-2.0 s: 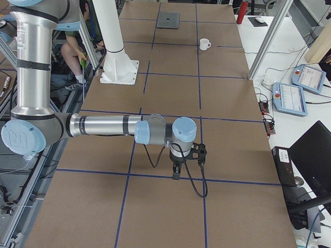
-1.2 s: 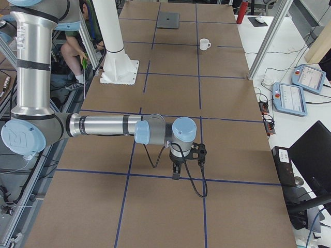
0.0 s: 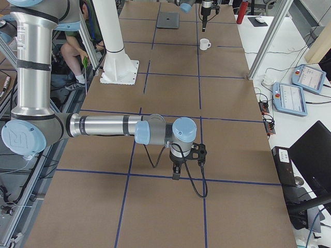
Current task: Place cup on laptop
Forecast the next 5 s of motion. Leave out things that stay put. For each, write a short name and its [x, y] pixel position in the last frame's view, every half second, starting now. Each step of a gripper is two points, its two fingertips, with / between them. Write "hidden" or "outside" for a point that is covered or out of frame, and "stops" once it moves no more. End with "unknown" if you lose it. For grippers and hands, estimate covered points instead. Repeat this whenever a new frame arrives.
white mug: [205, 44] [205, 44] [205, 44] [205, 44] [205, 43] [209, 37] [204, 25] [193, 15] [183, 12] [172, 10] [171, 12]
robot's left gripper: [203, 28]/[203, 33] [210, 34]/[210, 39] [211, 40]/[211, 45] [209, 44]/[209, 48] [209, 47]/[209, 48] [214, 41]/[214, 42] [211, 25]/[211, 26] [196, 13]/[196, 14] [181, 10]/[181, 10] [177, 12]/[177, 13] [175, 14]/[176, 15]

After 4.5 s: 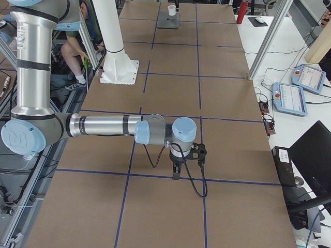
robot's left gripper: [177, 12]/[177, 13] [175, 14]/[176, 15] [174, 17]/[174, 18] [173, 17]/[173, 19] [175, 15]/[175, 19] [182, 9]/[182, 14] outside/[186, 0] outside outside stops

